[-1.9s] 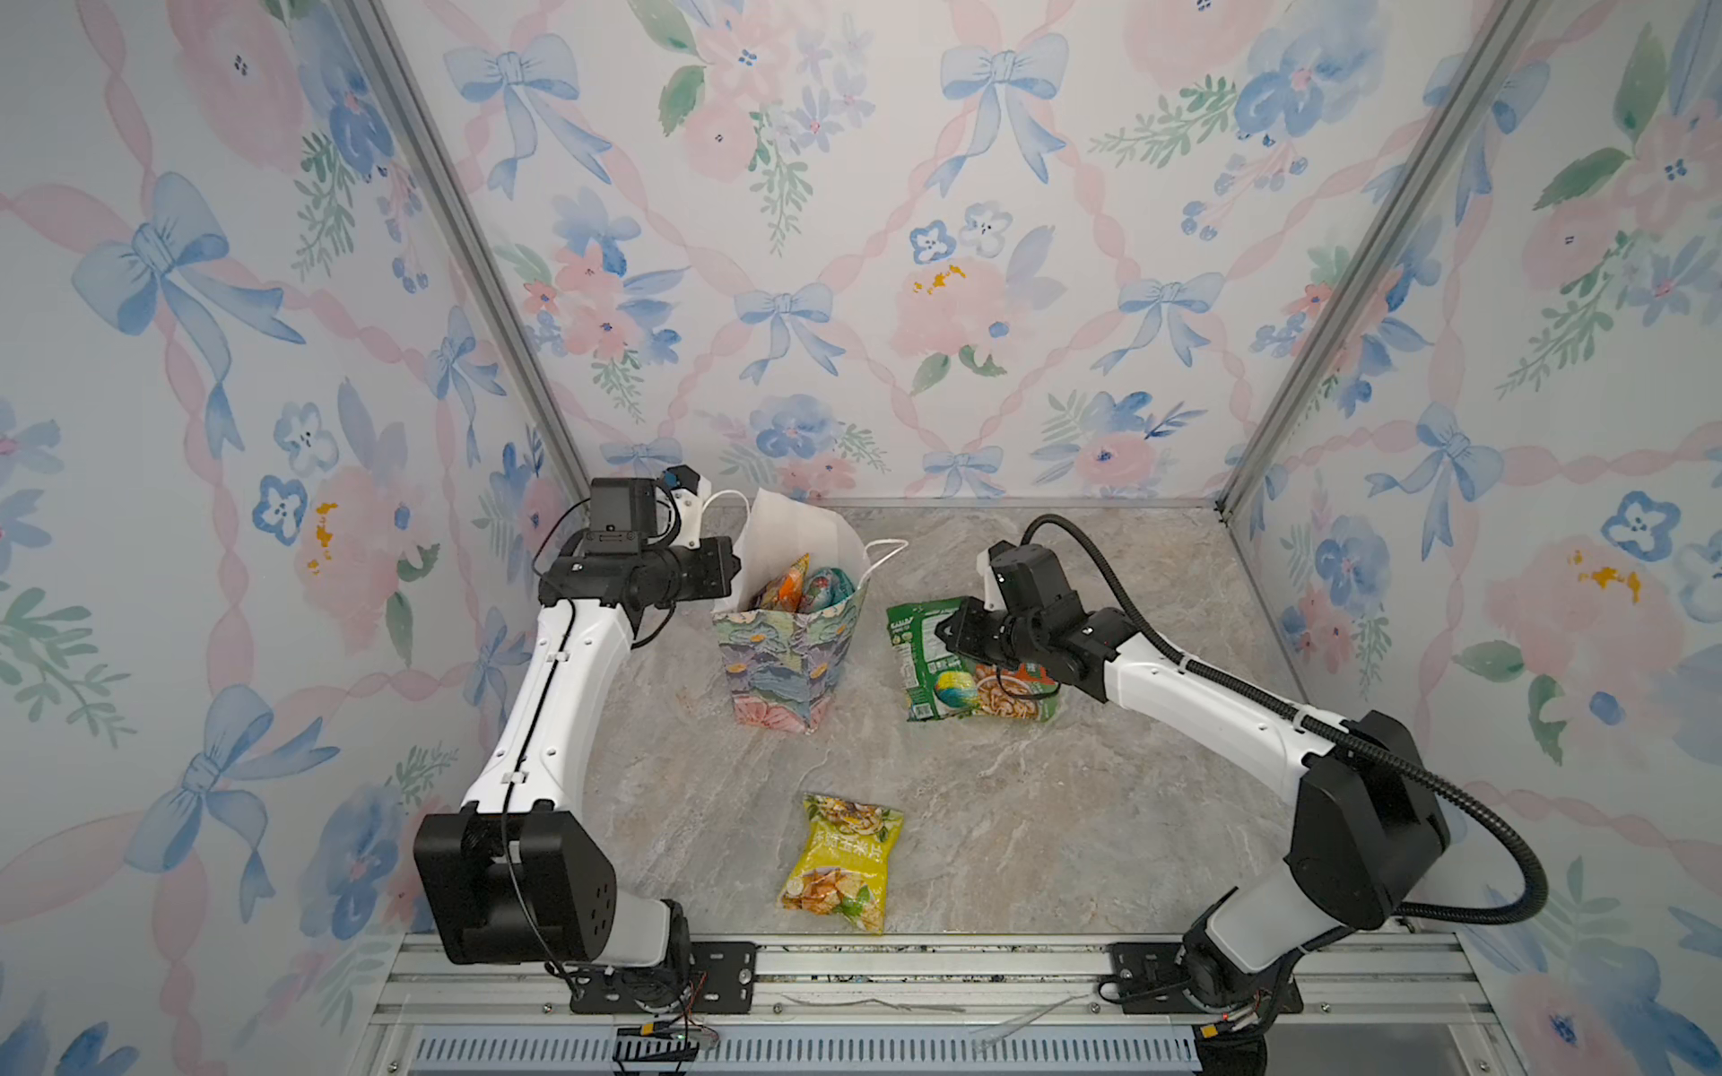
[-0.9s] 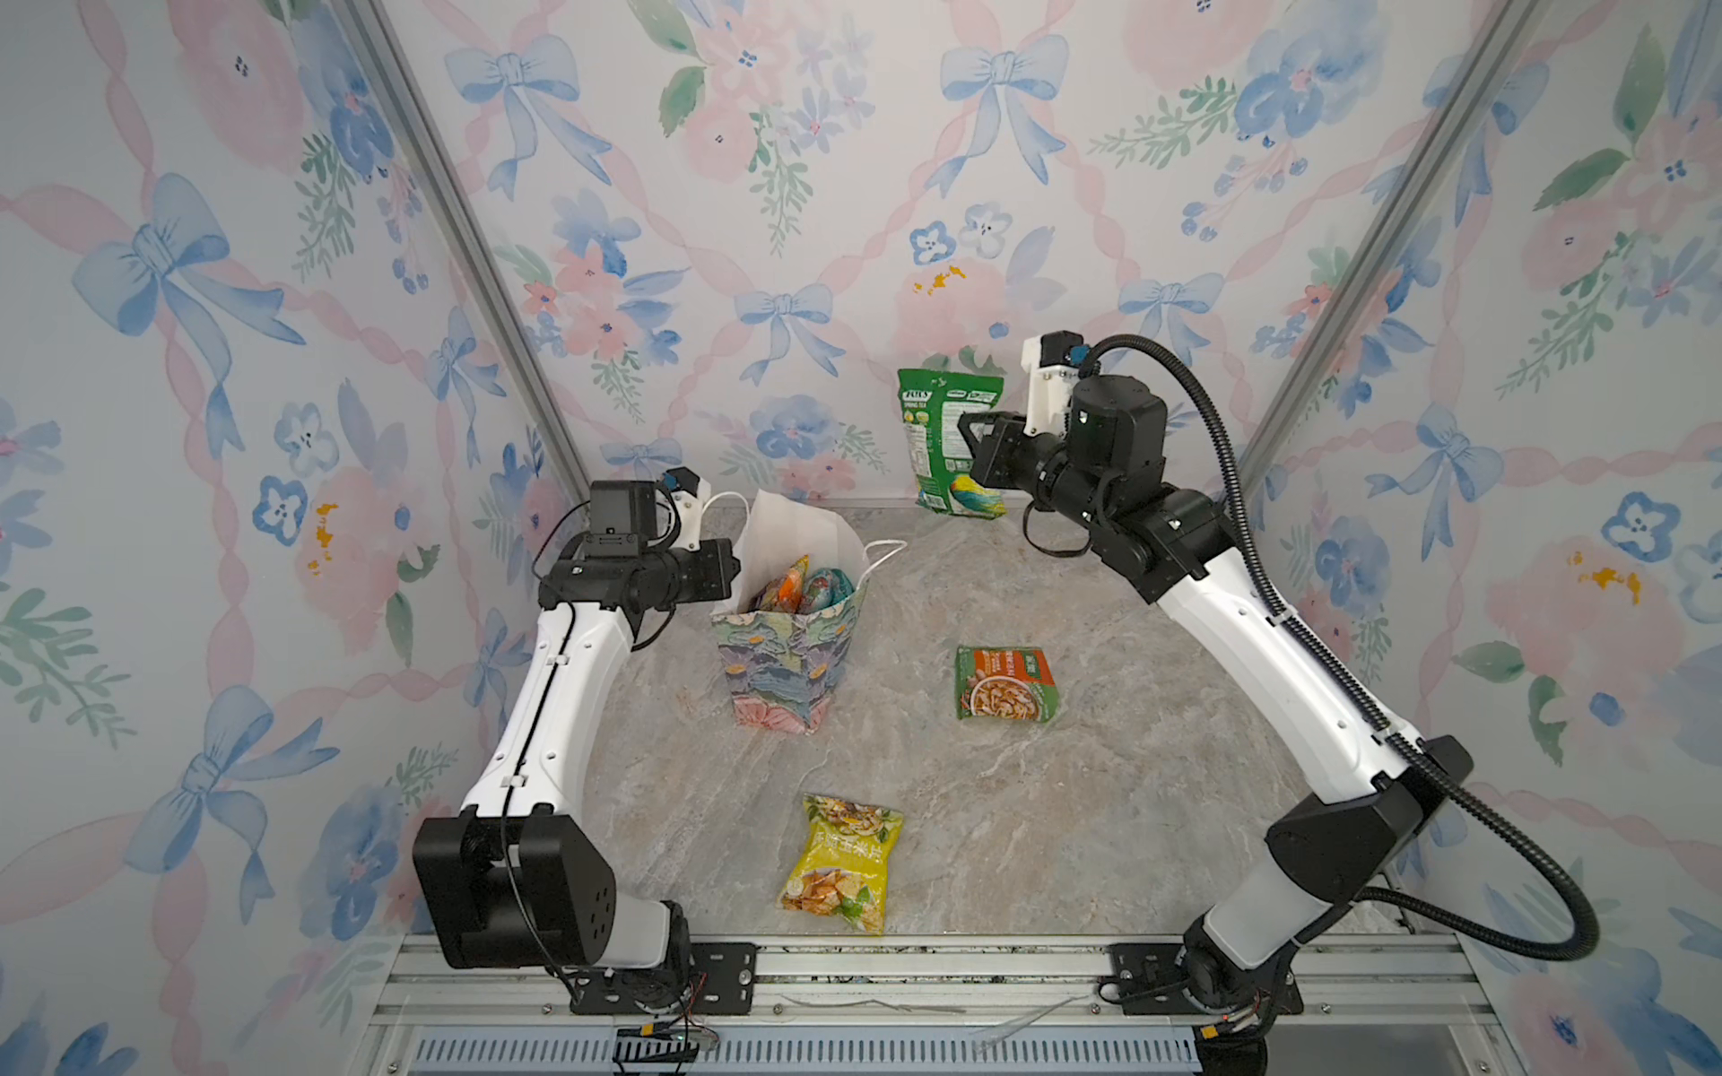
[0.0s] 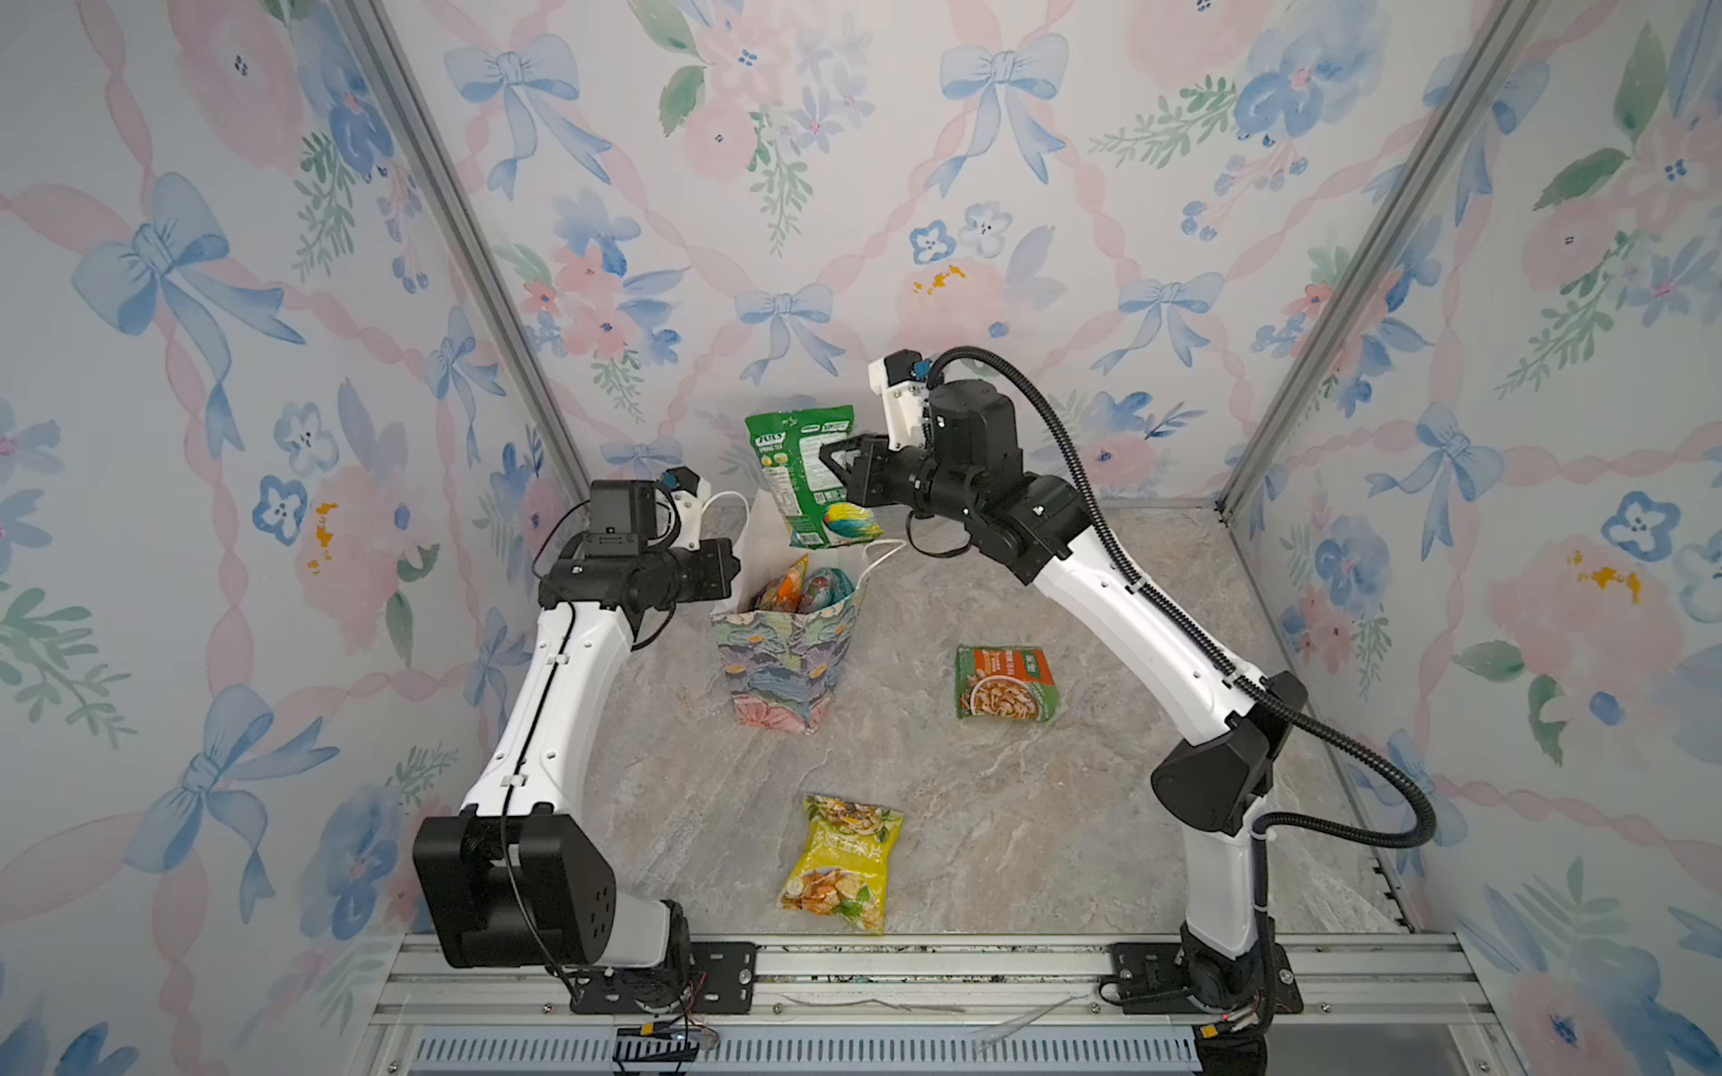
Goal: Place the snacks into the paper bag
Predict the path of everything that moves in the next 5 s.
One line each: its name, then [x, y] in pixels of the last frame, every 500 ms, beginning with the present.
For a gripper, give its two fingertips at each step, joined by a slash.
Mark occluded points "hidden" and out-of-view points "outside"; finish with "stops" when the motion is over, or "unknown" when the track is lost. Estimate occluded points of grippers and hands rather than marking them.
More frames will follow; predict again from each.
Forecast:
green snack pouch: [813, 476] [796, 522] [786, 543] [799, 560] [805, 562] [802, 562] [799, 562] [787, 586] [775, 611] stops
robot's right gripper: [821, 453]/[826, 452] [803, 498]/[808, 498] [791, 514]/[796, 516] [800, 491]/[847, 496] [823, 459]/[878, 452] [807, 517]/[856, 505] [810, 526]/[858, 514] [794, 533]/[840, 520] [775, 550]/[821, 530] [846, 530]/[897, 518] [989, 606]/[1042, 615]

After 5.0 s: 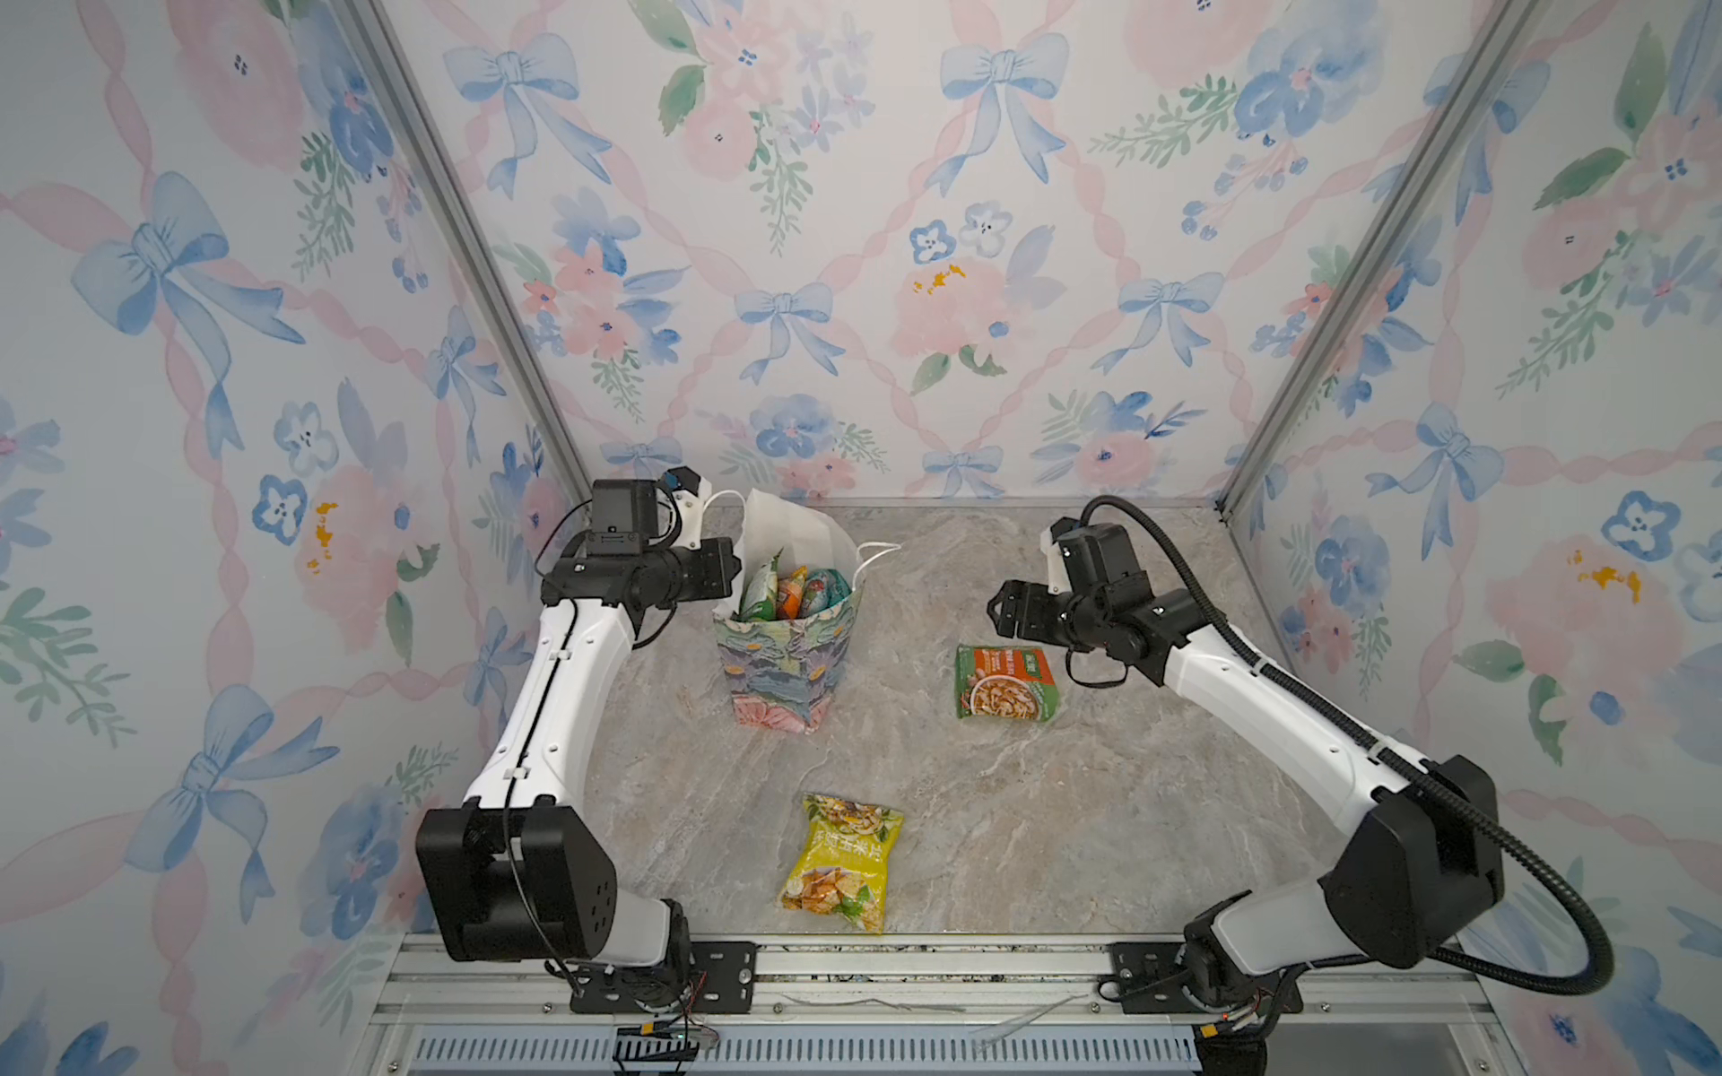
yellow chip bag: [842, 861] [842, 861] [842, 861] [839, 861] [850, 855] [872, 799] [909, 673] [956, 551] [925, 482] [874, 425] [810, 476]
robot's right gripper: [990, 606]/[1042, 615] [925, 729]/[971, 733] [881, 825]/[918, 832] [867, 846]/[893, 853] [882, 826]/[884, 827] [896, 766]/[897, 766] [950, 664]/[952, 665] [995, 541]/[996, 541] [983, 441]/[984, 442] [907, 408]/[908, 408] [841, 457]/[842, 457]

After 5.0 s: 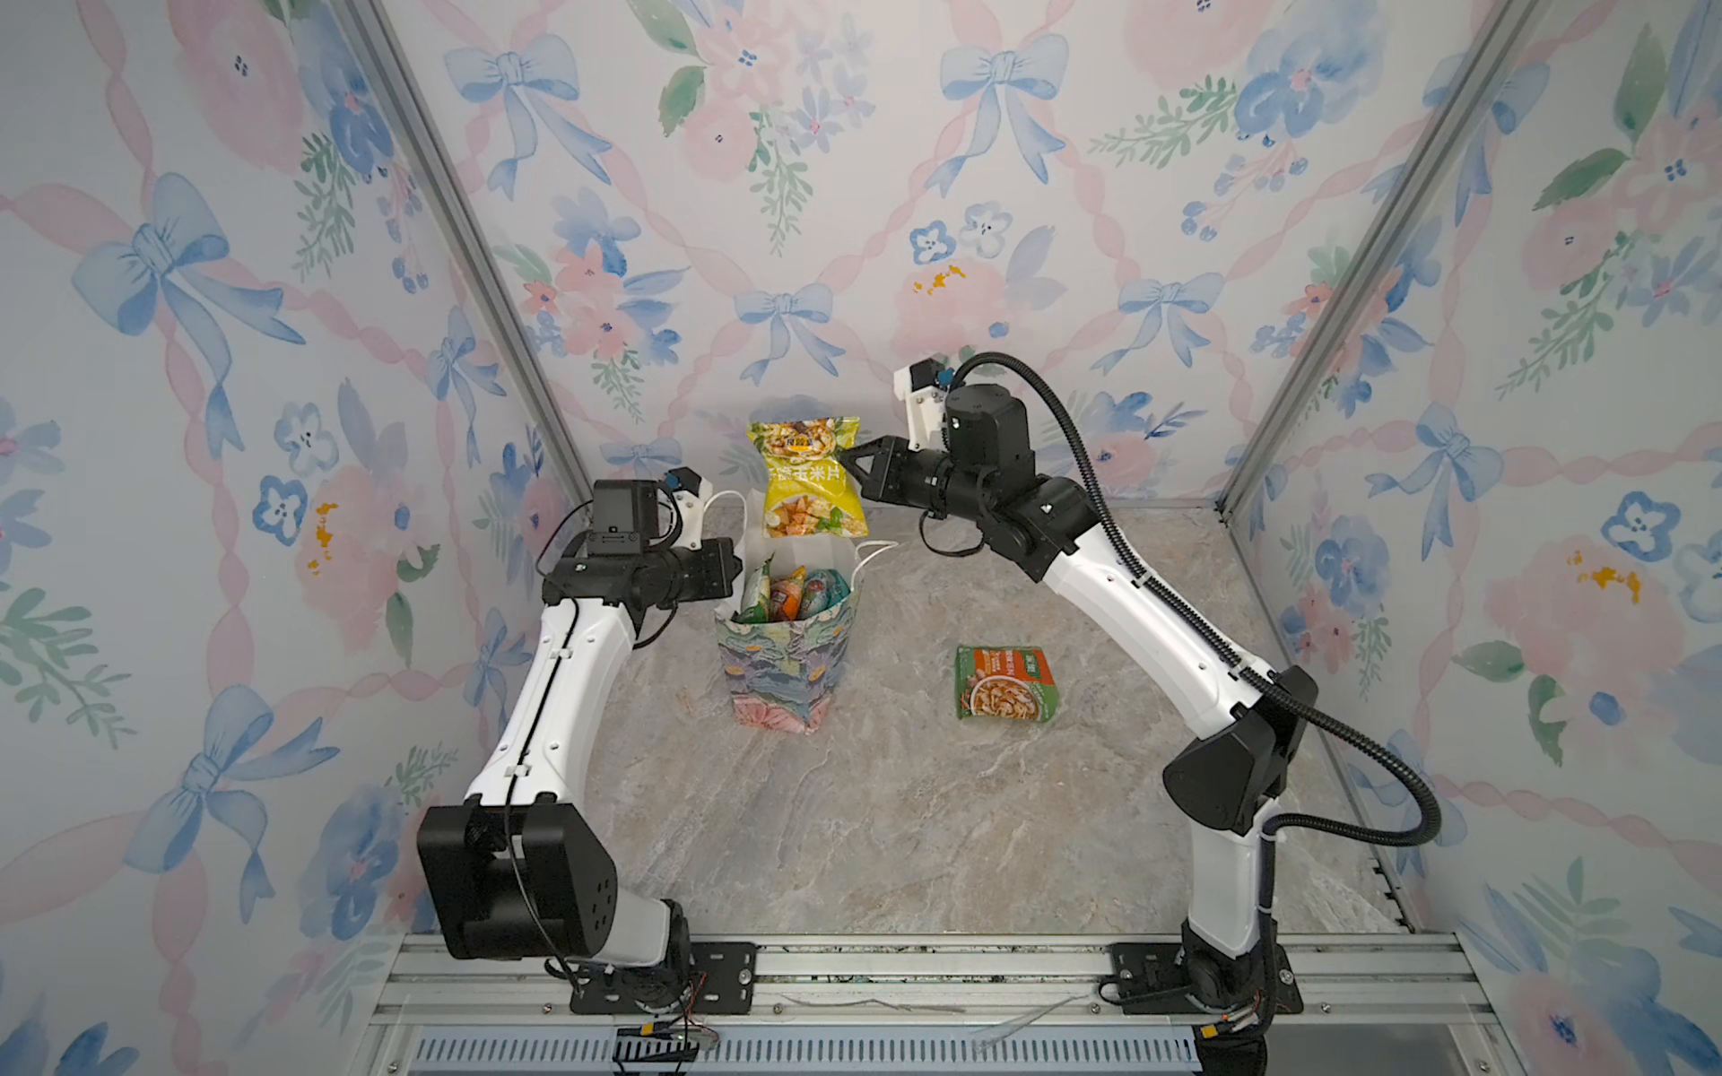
yellow chip bag: [810, 476] [805, 535] [799, 559] [805, 594] [805, 594] [839, 597] [834, 597] stops
floral paper bag: [788, 616] [788, 616] [788, 616] [794, 619] [794, 619] [823, 624] [818, 624] stops
robot's right gripper: [841, 457]/[842, 457] [837, 510]/[838, 511] [826, 525]/[830, 527] [837, 504]/[885, 509] [857, 512]/[923, 501] [978, 608]/[1038, 625] [961, 580]/[1021, 594] [860, 530]/[920, 530] [909, 494]/[972, 497] [1020, 589]/[1084, 602] [977, 660]/[1038, 666]

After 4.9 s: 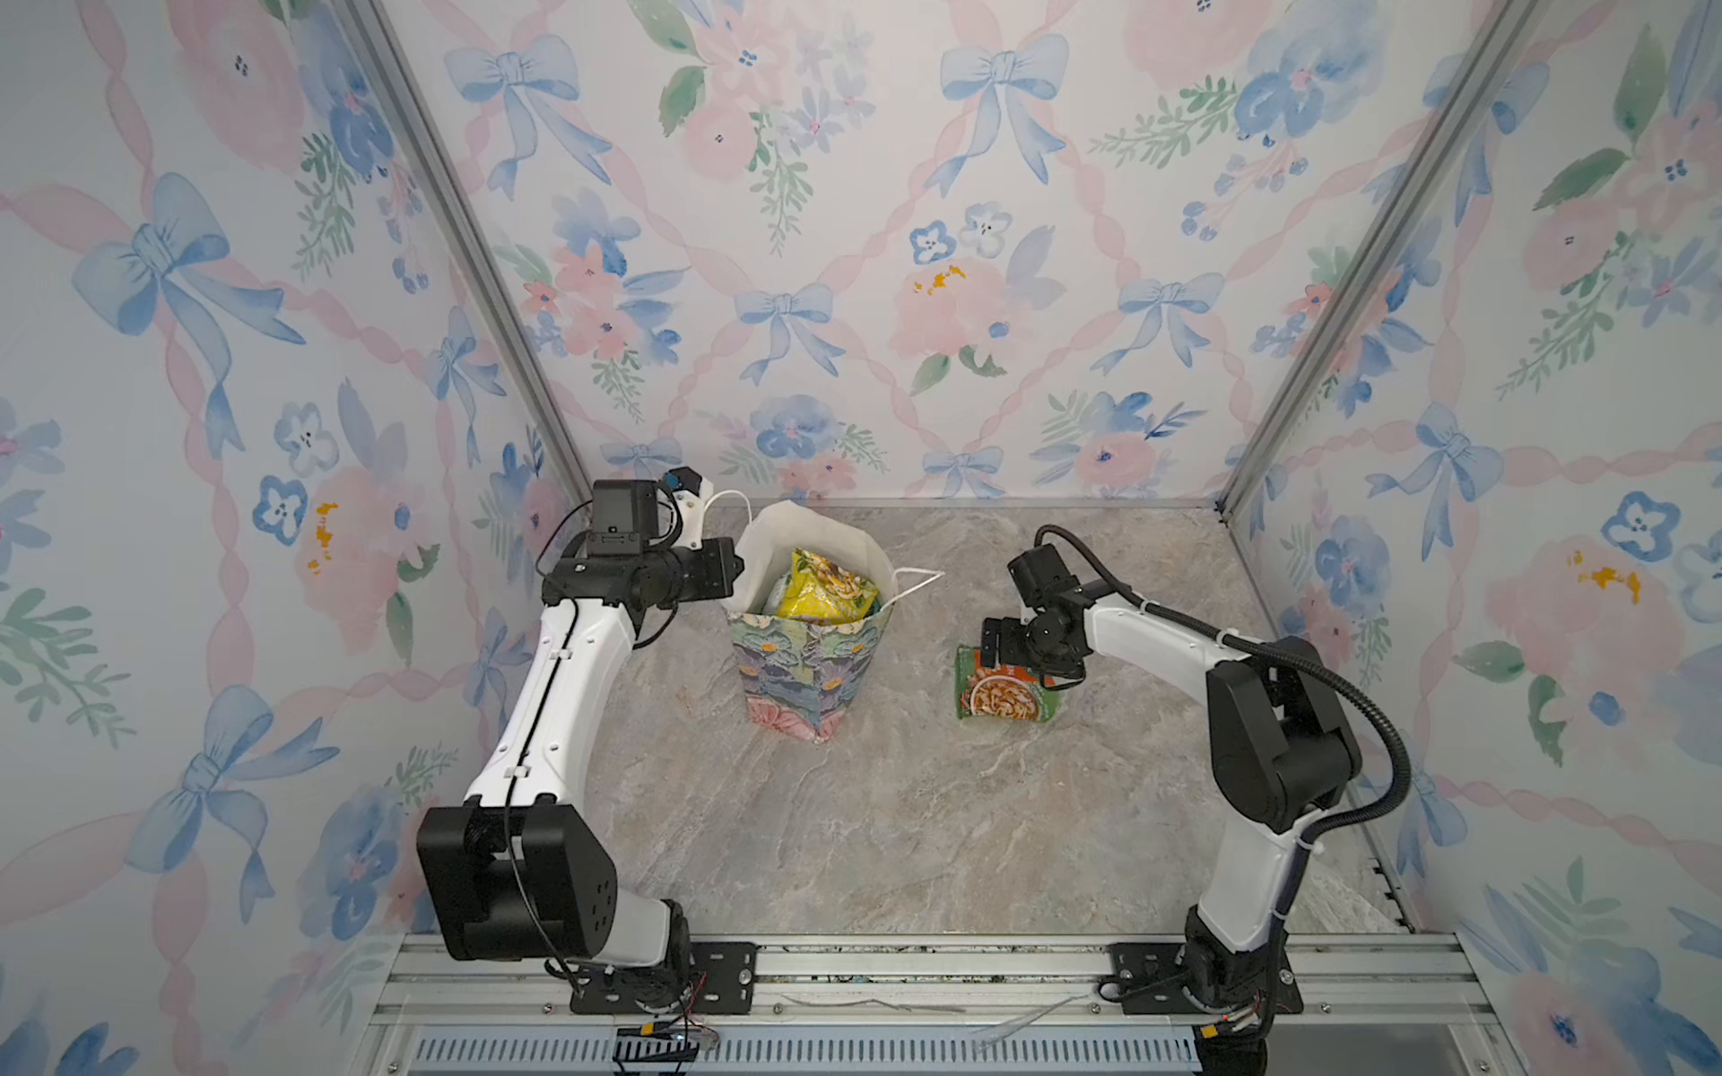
red and green food packet: [1006, 683] [987, 678] [967, 694] [956, 702] [955, 702] [944, 693] [944, 687] [957, 671] [983, 635] [982, 565] [973, 496]
robot's right gripper: [984, 657]/[1045, 665] [951, 660]/[1008, 656] [928, 691]/[979, 670] [965, 678]/[1010, 697] [966, 721]/[995, 746] [954, 705]/[973, 731] [967, 714]/[968, 716] [981, 683]/[982, 684] [980, 630]/[981, 631] [985, 567]/[986, 568] [967, 491]/[968, 491]

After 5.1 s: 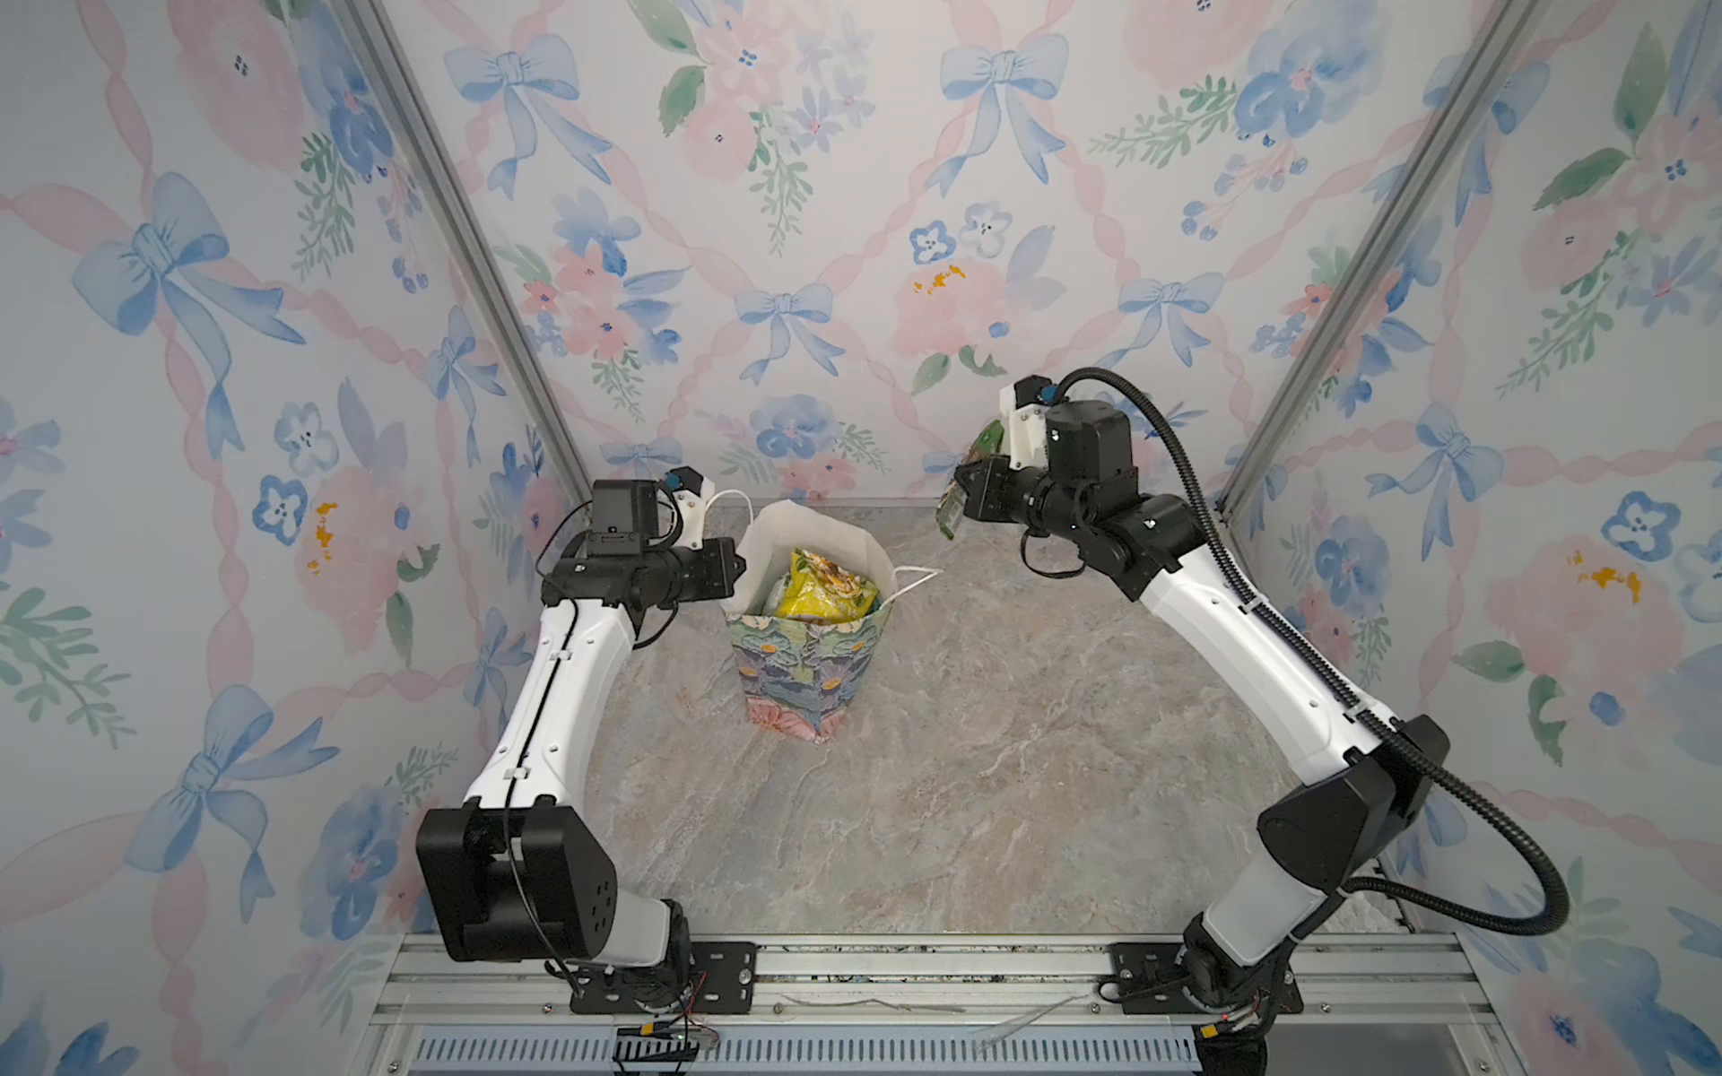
red and green food packet: [969, 479] [874, 463] [802, 500] [759, 546] [778, 584] stops
robot's left gripper: [745, 565]/[745, 565] [745, 565]/[745, 565] [745, 565]/[745, 565] [746, 565]/[746, 565] [746, 565]/[746, 565] [746, 565]/[746, 565] [746, 565]/[748, 565] [715, 555]/[773, 547] [659, 502]/[733, 504] [596, 602]/[670, 579] [616, 681]/[683, 660]
robot's right gripper: [956, 473]/[957, 473] [863, 460]/[865, 460] [793, 498]/[795, 498] [754, 549]/[755, 548] [788, 574]/[794, 573] [837, 559]/[867, 553] [861, 535]/[924, 515] [969, 503]/[1036, 495] [1026, 513]/[1091, 514] [1057, 574]/[1122, 577] [1100, 613]/[1171, 616]

